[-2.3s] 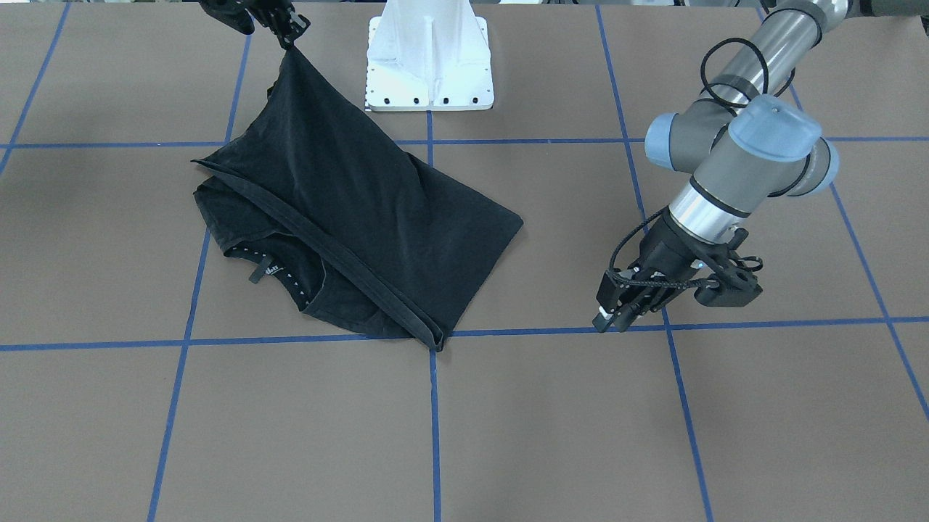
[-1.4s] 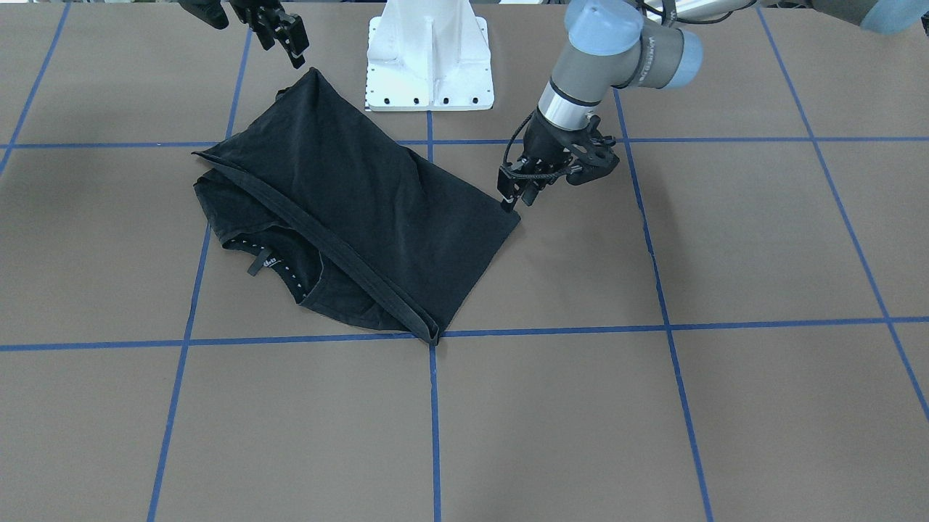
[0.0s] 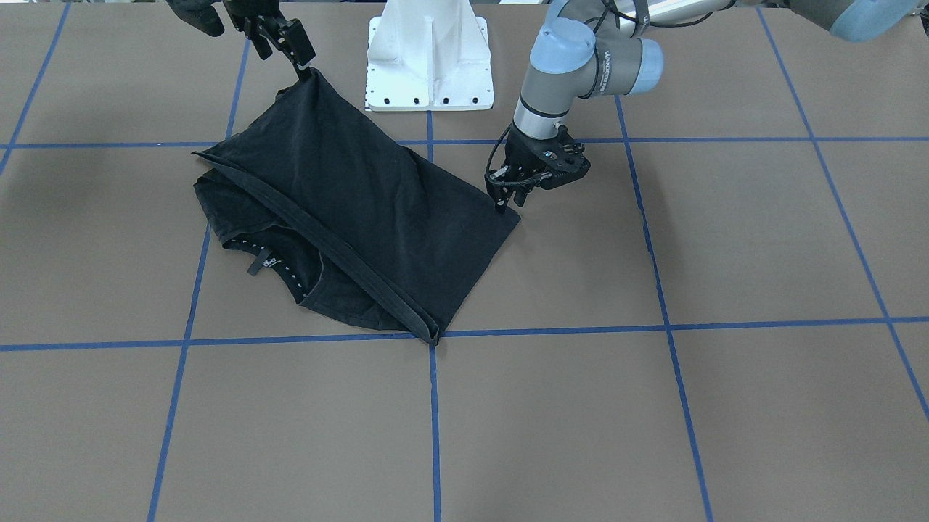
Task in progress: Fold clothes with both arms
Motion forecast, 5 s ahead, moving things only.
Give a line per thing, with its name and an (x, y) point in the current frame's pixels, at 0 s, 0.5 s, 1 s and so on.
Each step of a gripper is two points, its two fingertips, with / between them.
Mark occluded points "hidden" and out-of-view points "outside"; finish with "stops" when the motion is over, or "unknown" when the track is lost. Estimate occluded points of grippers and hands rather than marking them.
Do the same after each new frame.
black t-shirt: (345, 222) (345, 222) (345, 222) (358, 231) (407, 267) (457, 304) (474, 324) (479, 334) stops
robot's left gripper: (516, 206)/(498, 212) (519, 212)/(502, 219) (519, 217)/(504, 222) (518, 226)/(517, 226) (570, 268)/(570, 268) (615, 379)/(614, 379) (615, 462)/(612, 463) (662, 427)/(609, 430) (693, 363)/(640, 361) (699, 357)/(647, 356) (702, 356)/(651, 355)
robot's right gripper: (306, 79)/(270, 59) (306, 82)/(269, 61) (305, 84)/(269, 63) (305, 85)/(269, 64) (304, 87)/(267, 66) (298, 95)/(262, 74) (315, 112)/(279, 92) (365, 145)/(328, 125) (405, 168)/(358, 159) (416, 179)/(378, 184) (413, 193)/(387, 198)

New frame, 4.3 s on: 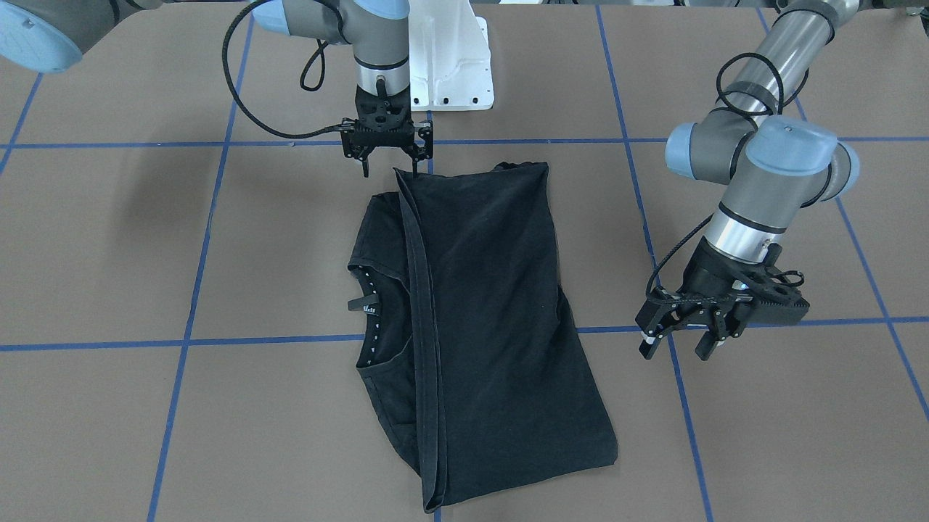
black t-shirt: (479, 334) (479, 334) (479, 334) (479, 334) (479, 334) (474, 328) (468, 322) stops
robot's right gripper: (414, 175)/(369, 174) (415, 186)/(387, 192) (413, 197)/(387, 203) (422, 198)/(397, 204) (410, 203)/(408, 203) (406, 204)/(406, 204) (375, 192)/(375, 192) (384, 184)/(367, 185) (402, 182)/(355, 181) (399, 197)/(365, 182) (393, 198)/(364, 179)

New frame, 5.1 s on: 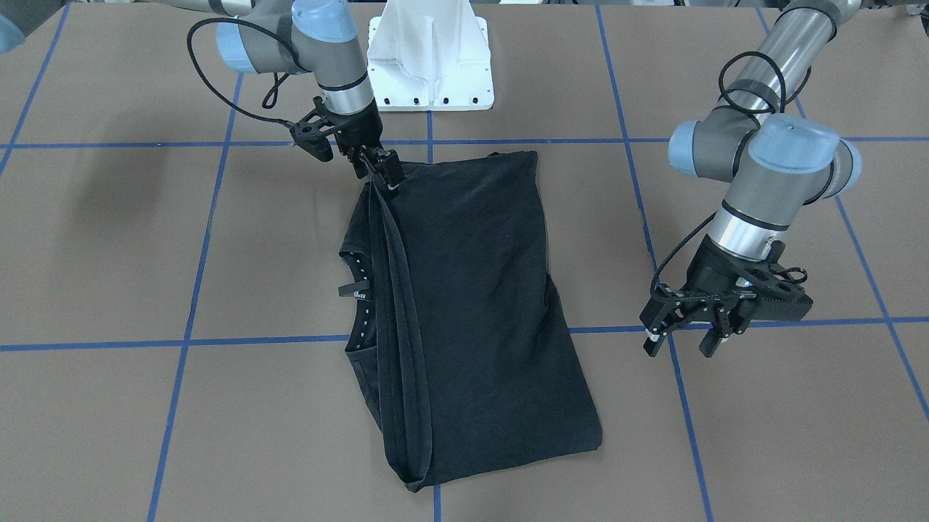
black t-shirt: (464, 319) (464, 319) (464, 319) (464, 319) (464, 318) (458, 310) (454, 304) (452, 301) stops
robot's left gripper: (701, 355)/(649, 353) (701, 355)/(649, 353) (701, 354)/(649, 353) (701, 354)/(649, 352) (700, 353)/(648, 350) (660, 326)/(615, 328) (595, 232)/(561, 230) (557, 169)/(529, 168) (538, 151)/(511, 151) (531, 144)/(504, 145) (526, 142)/(503, 143)
robot's right gripper: (393, 197)/(365, 178) (391, 196)/(363, 177) (387, 198)/(364, 183) (385, 198)/(367, 186) (376, 193)/(375, 192) (371, 184)/(370, 183) (367, 167)/(366, 167) stops

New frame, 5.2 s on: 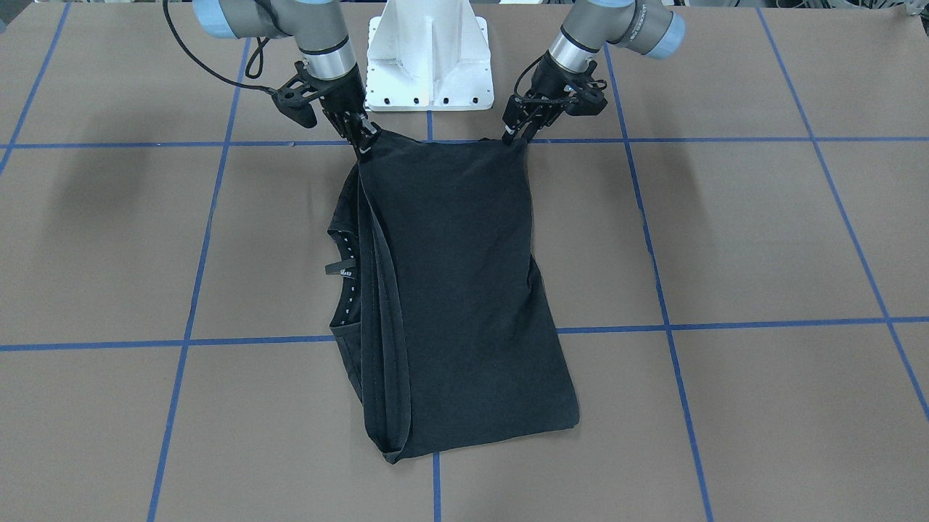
black t-shirt: (449, 297) (443, 277) (437, 257) (430, 245) (424, 239) (423, 249) (427, 271) (431, 293) stops
robot's left gripper: (523, 142)/(502, 143) (510, 140)/(510, 140) (517, 113)/(516, 113) (507, 67)/(506, 67) (502, 100)/(502, 100) (504, 205)/(503, 205) (529, 277)/(529, 277) (557, 366)/(549, 369) (590, 380)/(554, 392) (615, 355)/(571, 355) (752, 327)/(698, 312)
robot's right gripper: (366, 160)/(365, 160) (366, 160)/(366, 160) (361, 143)/(360, 142) (350, 92)/(349, 92) (339, 97)/(338, 97) (355, 190)/(355, 190) (356, 271)/(355, 270) (368, 378)/(358, 368) (383, 423)/(348, 389) (321, 429)/(280, 394) (131, 405)/(72, 392)

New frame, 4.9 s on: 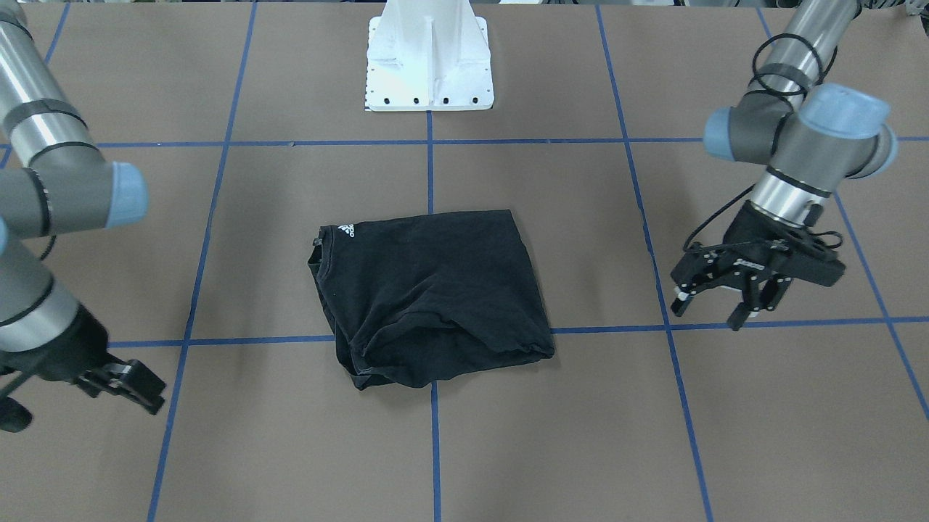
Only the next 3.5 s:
robot's left gripper: (732, 328)/(679, 314) outside/(861, 298) outside outside outside outside outside outside
robot's right gripper: (157, 407)/(102, 392) outside outside outside outside outside outside outside

